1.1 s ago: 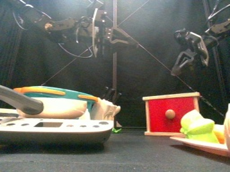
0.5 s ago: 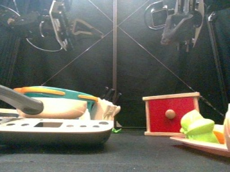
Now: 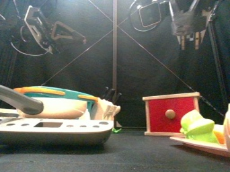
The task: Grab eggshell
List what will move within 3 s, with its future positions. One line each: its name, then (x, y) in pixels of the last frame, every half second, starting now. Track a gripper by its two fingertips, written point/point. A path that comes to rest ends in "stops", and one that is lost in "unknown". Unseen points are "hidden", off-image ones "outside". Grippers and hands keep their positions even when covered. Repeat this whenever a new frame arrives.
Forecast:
tan eggshell: (229, 128) (229, 128) (229, 128) (229, 128) (229, 129) (226, 130) (221, 121)
left gripper: (86, 39)/(85, 43) (80, 41)/(79, 45) (79, 42)/(78, 46) (78, 43)/(77, 47) (76, 45)/(76, 49) (74, 44)/(73, 48) (65, 44)/(65, 48)
right gripper: (176, 34)/(184, 34) outside outside outside (215, 131)/(229, 130) (220, 140)/(227, 150) (211, 133)/(218, 140)

